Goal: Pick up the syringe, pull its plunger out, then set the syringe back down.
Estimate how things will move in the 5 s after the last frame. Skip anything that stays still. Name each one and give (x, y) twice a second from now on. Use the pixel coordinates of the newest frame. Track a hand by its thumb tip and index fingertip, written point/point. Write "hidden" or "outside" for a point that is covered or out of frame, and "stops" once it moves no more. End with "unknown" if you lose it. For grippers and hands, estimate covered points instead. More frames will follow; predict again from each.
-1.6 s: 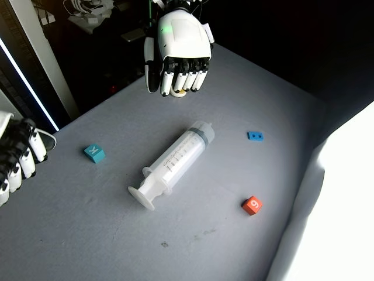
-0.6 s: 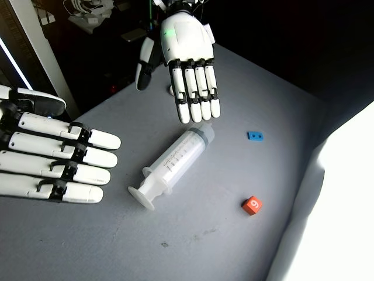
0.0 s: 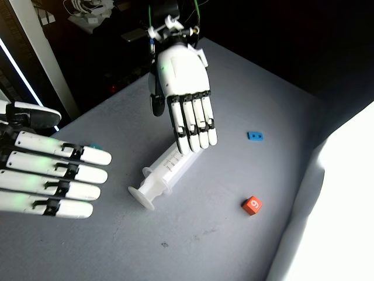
large translucent plastic syringe: (174, 163) (174, 163) (174, 163) (172, 162) (169, 160) (171, 153) (173, 146) (174, 141) (177, 138) (179, 135) (179, 135)
left robot hand: (60, 118)/(110, 159) (60, 120)/(109, 162) (59, 123)/(107, 165) (59, 123)/(106, 166) (58, 122)/(106, 165) (60, 129)/(107, 170) (61, 135)/(107, 175) (79, 133)/(131, 166) (119, 131)/(181, 154) (145, 146)/(203, 165) (151, 152)/(194, 169)
right robot hand: (157, 115)/(185, 154) (157, 127)/(187, 164) (156, 138)/(190, 175) (157, 145)/(190, 178) (159, 150)/(188, 177) (162, 142)/(192, 168) (165, 134)/(197, 158) (166, 128)/(199, 152) (166, 125)/(200, 150) (168, 125)/(203, 148) (168, 124)/(203, 148)

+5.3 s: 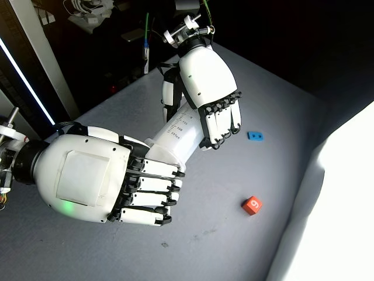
large translucent plastic syringe: (178, 135) (174, 133) (146, 144) (122, 154) (112, 162) (112, 163) (141, 166) (157, 168) (157, 164) (160, 158) (163, 152)
left robot hand: (153, 152)/(183, 168) (148, 151)/(177, 167) (109, 157)/(140, 179) (74, 167)/(108, 194) (56, 177)/(91, 207) (53, 180)/(88, 211) (59, 169)/(96, 236) (63, 148)/(102, 250) (63, 141)/(104, 245) (64, 142)/(106, 239) (65, 143)/(108, 233)
right robot hand: (168, 124)/(202, 148) (165, 122)/(199, 149) (153, 120)/(184, 152) (145, 118)/(175, 154) (148, 119)/(178, 153) (152, 118)/(183, 151) (167, 119)/(200, 145) (174, 119)/(209, 142) (172, 120)/(205, 141) (170, 121)/(200, 139) (168, 123)/(196, 136)

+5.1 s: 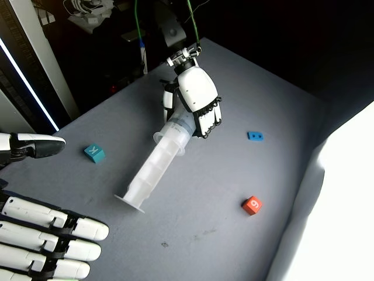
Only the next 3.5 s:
left robot hand: (65, 143)/(108, 232) (67, 148)/(108, 232) (67, 145)/(109, 229) (65, 150)/(109, 229) (66, 150)/(111, 224) (67, 142)/(112, 214) (66, 157)/(85, 203) (66, 172)/(57, 193)
right robot hand: (167, 123)/(195, 136) (164, 121)/(191, 133) (163, 121)/(192, 137) (156, 125)/(198, 140) (162, 128)/(206, 145) (155, 118)/(210, 141) (151, 108)/(186, 119) (147, 98)/(162, 98)

